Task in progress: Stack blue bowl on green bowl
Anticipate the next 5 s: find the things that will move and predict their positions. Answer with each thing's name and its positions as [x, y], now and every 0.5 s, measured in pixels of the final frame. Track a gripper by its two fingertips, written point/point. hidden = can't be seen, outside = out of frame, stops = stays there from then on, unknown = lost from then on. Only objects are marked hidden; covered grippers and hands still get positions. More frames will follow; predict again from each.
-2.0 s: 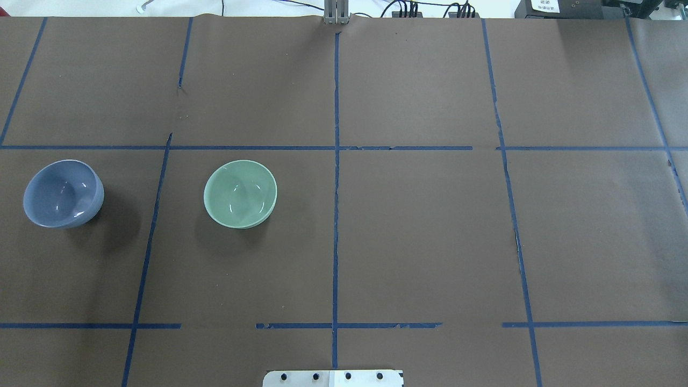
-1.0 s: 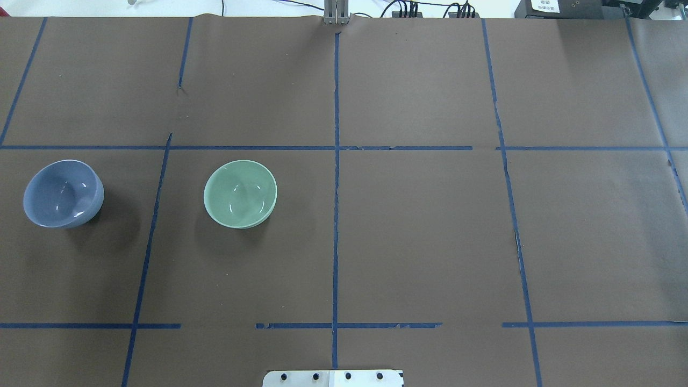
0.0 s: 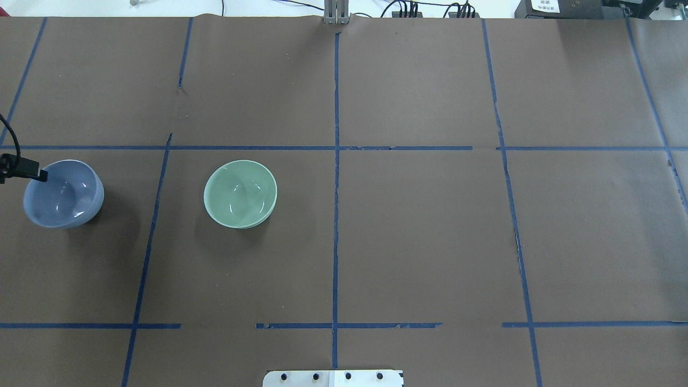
blue bowl: [63, 193] [63, 193] [63, 193] [59, 206] [43, 206] [26, 182] [35, 145] [120, 156] [205, 168] [228, 176] [236, 184]
robot's left gripper: [2, 176]/[41, 175] [26, 194]/[62, 192] [25, 199]/[55, 198] [34, 205]/[35, 205] [17, 209]/[19, 209] outside outside [112, 172]/[114, 172] [182, 181]/[185, 181] [200, 193]/[202, 192] [203, 192]/[205, 191]

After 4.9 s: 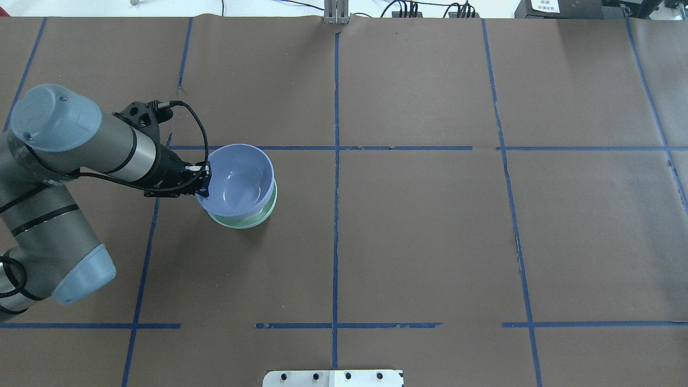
robot's left gripper: [203, 192]/[205, 192] [198, 194]/[207, 192] [180, 193]/[218, 183] [144, 153]/[186, 150] [37, 91]/[82, 103] outside outside outside outside outside outside

